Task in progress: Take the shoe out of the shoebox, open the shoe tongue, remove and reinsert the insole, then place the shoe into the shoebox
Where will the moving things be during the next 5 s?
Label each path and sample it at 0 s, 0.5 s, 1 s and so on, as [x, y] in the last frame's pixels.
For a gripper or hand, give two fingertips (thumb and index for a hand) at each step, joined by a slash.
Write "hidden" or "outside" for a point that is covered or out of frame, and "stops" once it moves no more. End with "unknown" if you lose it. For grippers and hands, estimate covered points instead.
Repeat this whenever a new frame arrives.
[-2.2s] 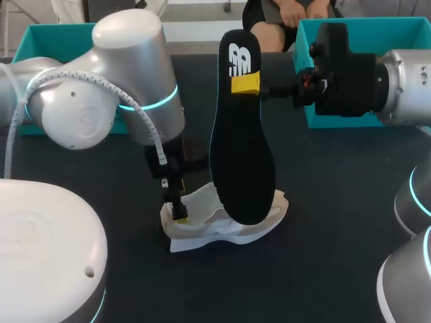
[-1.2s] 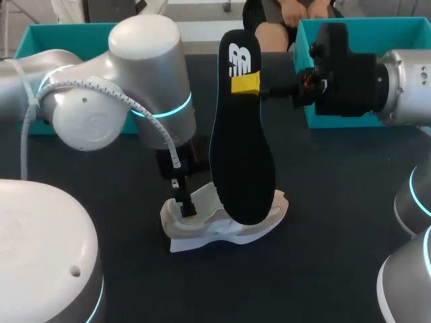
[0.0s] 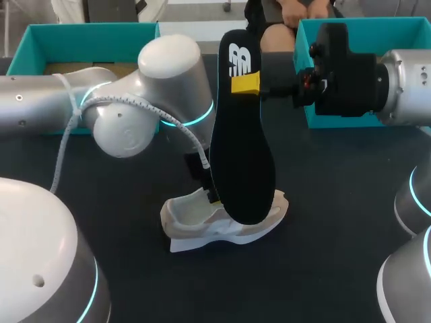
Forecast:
white and beige sneaker: [222, 217] [224, 216] [213, 199] [207, 191] [209, 186] [209, 186] [213, 192] [215, 199] [214, 205] stops
robot's left gripper: [212, 195]/[216, 205] [217, 205]/[218, 206] [210, 189]/[210, 190] [207, 185]/[206, 185] [213, 181]/[212, 181] [214, 182]/[213, 182] [219, 186]/[218, 186] [224, 199]/[223, 199] [229, 205]/[221, 204] [254, 169]/[220, 170] [256, 127]/[218, 134]

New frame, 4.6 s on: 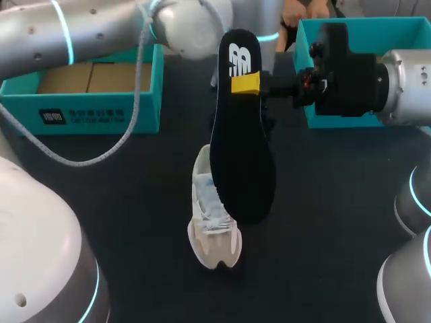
black and blue insole: [242, 133] [242, 133] [242, 133] [242, 131] [251, 124] [272, 116] [289, 117] [290, 111] [282, 96] [257, 94] [237, 98]
robot's left gripper: [256, 161]/[220, 163] [256, 122]/[218, 131] [244, 108]/[206, 125] [239, 105]/[204, 126] [233, 77]/[205, 106] [218, 72]/[202, 103] [211, 70]/[204, 104] [212, 69]/[205, 103] [209, 87]/[206, 119] [217, 94]/[216, 122] [234, 93]/[233, 104]
robot's right gripper: [231, 90]/[231, 91] [231, 90]/[231, 91] [231, 90]/[231, 91] [231, 90]/[231, 91] [245, 73]/[244, 73] [270, 71]/[270, 72] [284, 71]/[284, 72] [286, 69]/[286, 71] [280, 56]/[280, 58] [246, 60]/[246, 62] [222, 64]/[222, 66]

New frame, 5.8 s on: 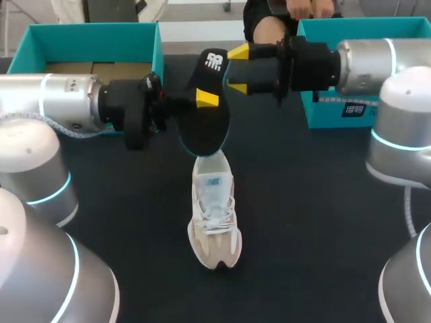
black and blue insole: [205, 105] [181, 111] [181, 112] [173, 113] [172, 108] [172, 99] [176, 100] [177, 107] [183, 114] [191, 121] [199, 128]
hand on the left: [310, 8]/[307, 18] [281, 3]/[276, 11] [231, 2]/[225, 10] outside outside outside [242, 13]/[236, 24] [286, 6]/[280, 16] [302, 6]/[297, 16] [301, 10]/[295, 20] [299, 14]/[294, 25]
hand on the right: [313, 9]/[317, 18] [280, 13]/[288, 18] outside outside outside outside [253, 46]/[249, 53] [291, 15]/[292, 21] [305, 5]/[310, 11] [304, 9]/[309, 16] [302, 13]/[309, 20]
robot's left gripper: [217, 105]/[217, 108] [194, 111]/[194, 113] [193, 112]/[194, 115] [186, 110]/[187, 114] [185, 107]/[185, 110] [184, 99]/[184, 102] [188, 96]/[188, 98] [189, 97]/[189, 96] [192, 102]/[192, 101] [207, 109]/[207, 107] [211, 115]/[211, 113]
robot's right gripper: [228, 62]/[228, 83] [275, 59]/[272, 98] [281, 59]/[278, 98] [281, 59]/[278, 98] [282, 59]/[278, 98] [282, 59]/[278, 98] [282, 59]/[278, 98] [282, 59]/[278, 98] [282, 59]/[278, 98] [282, 59]/[278, 98] [279, 63]/[277, 100]

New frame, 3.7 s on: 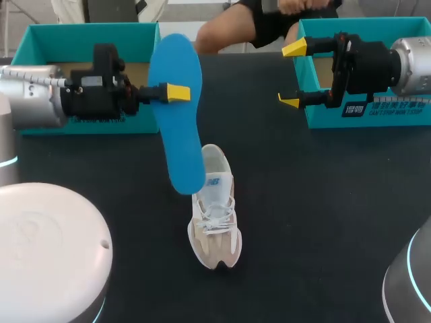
black and blue insole: [178, 110] [186, 117] [194, 124] [203, 131] stops
hand on the left: [303, 3]/[298, 13] [301, 8]/[297, 17] [300, 12]/[295, 22] [298, 16]/[293, 27] [299, 16]/[294, 27] outside outside [300, 16]/[294, 27] stops
hand on the right: [306, 3]/[310, 9] [305, 7]/[310, 13] [303, 11]/[309, 17] [302, 15]/[309, 22] [302, 15]/[309, 22] outside [303, 15]/[310, 22] stops
robot's left gripper: [189, 98]/[189, 97] [196, 102]/[196, 100] [209, 114]/[209, 112] stops
robot's right gripper: [282, 59]/[278, 98] [282, 59]/[278, 98] [282, 59]/[278, 98] [267, 61]/[272, 97] [252, 56]/[274, 92] [230, 61]/[262, 90] [215, 53]/[259, 73] [206, 58]/[255, 68] [186, 72]/[235, 75] [181, 80]/[229, 79] [182, 77]/[230, 83]

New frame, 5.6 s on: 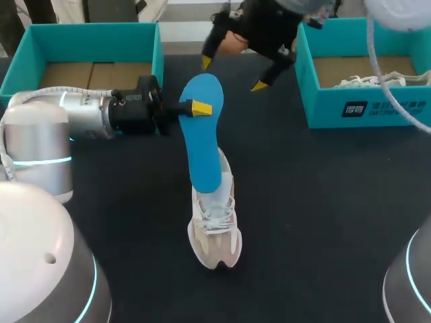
black and blue insole: [203, 131] [203, 131] [203, 131] [202, 129] [196, 116] [186, 93] [181, 78] [176, 71] [177, 82] [181, 89] [187, 88]
robot's left gripper: [211, 115]/[211, 113] [211, 115]/[211, 113] [211, 115]/[211, 113] [211, 115]/[211, 113] [204, 104]/[204, 103] [195, 87]/[194, 87] [194, 81]/[194, 82] [188, 79]/[188, 82] [190, 90]/[190, 93] [190, 92]/[190, 95] [197, 94]/[197, 96]
robot's right gripper: [207, 71]/[249, 89] [218, 71]/[251, 99] [232, 81]/[253, 110] [241, 80]/[247, 112] [246, 81]/[245, 112] [246, 80]/[244, 111] [246, 80]/[244, 111] [246, 80]/[244, 111] [245, 80]/[244, 111] [246, 80]/[244, 111] [237, 85]/[236, 115]

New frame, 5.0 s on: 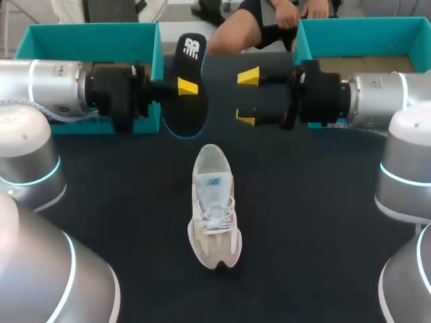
black and blue insole: [187, 88] [207, 86] [213, 87] [211, 87] [211, 92] [215, 73] [218, 67] [218, 69] [215, 78] [212, 86] [212, 100]
robot's left gripper: [197, 94]/[197, 96] [217, 92]/[217, 94] [224, 92]/[224, 94] [222, 92]/[222, 94] [204, 78]/[205, 99] [175, 94]/[175, 134] [175, 92]/[175, 133] [174, 98]/[173, 138] [172, 131]/[166, 168] [172, 151]/[166, 186] [182, 154]/[177, 188]
robot's right gripper: [237, 85]/[236, 115] [211, 93]/[212, 122] [207, 102]/[208, 114] [206, 107]/[206, 108] [208, 107]/[208, 108] [212, 99]/[212, 100] [213, 95]/[213, 95] [213, 96]/[213, 97] [211, 110]/[211, 110] [209, 114]/[209, 113] [213, 135]/[213, 135]

